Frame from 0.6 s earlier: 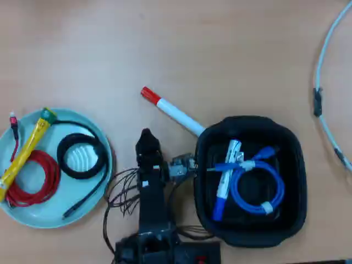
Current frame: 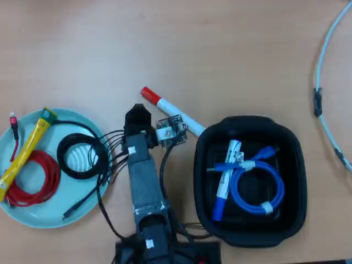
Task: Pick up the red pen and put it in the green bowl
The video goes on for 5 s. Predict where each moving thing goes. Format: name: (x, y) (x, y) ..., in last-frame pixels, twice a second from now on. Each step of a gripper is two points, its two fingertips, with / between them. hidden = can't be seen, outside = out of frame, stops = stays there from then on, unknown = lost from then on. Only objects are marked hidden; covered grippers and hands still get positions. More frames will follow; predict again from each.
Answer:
white marker pen with red cap: (174, 112) (174, 112) (174, 112) (174, 112) (174, 112) (173, 113) (172, 114) (165, 116) (159, 117) (148, 114) (118, 119)
gripper: (135, 112)/(134, 137) (147, 109)/(141, 134) (169, 105)/(157, 128) (174, 107)/(161, 126) (172, 114)/(161, 131) (175, 117)/(163, 133) (169, 126)/(164, 132) (166, 131)/(165, 133) (160, 129)/(159, 131) (152, 119)/(151, 121) (126, 114)/(126, 117)

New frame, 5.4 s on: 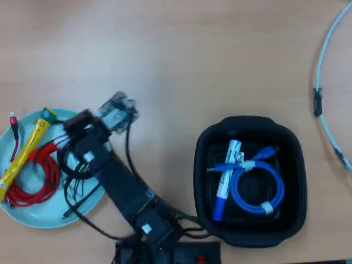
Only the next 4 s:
white marker pen with red cap: (73, 135) (38, 157) (42, 167) (39, 172) (37, 178) (28, 172) stops
gripper: (77, 124)/(78, 126) (37, 148)/(39, 150) (39, 156)/(41, 158) (29, 169)/(31, 171) (29, 175)/(32, 177) (16, 170)/(33, 177) (44, 155)/(58, 165) (93, 128)/(101, 144) (130, 145)/(135, 160)

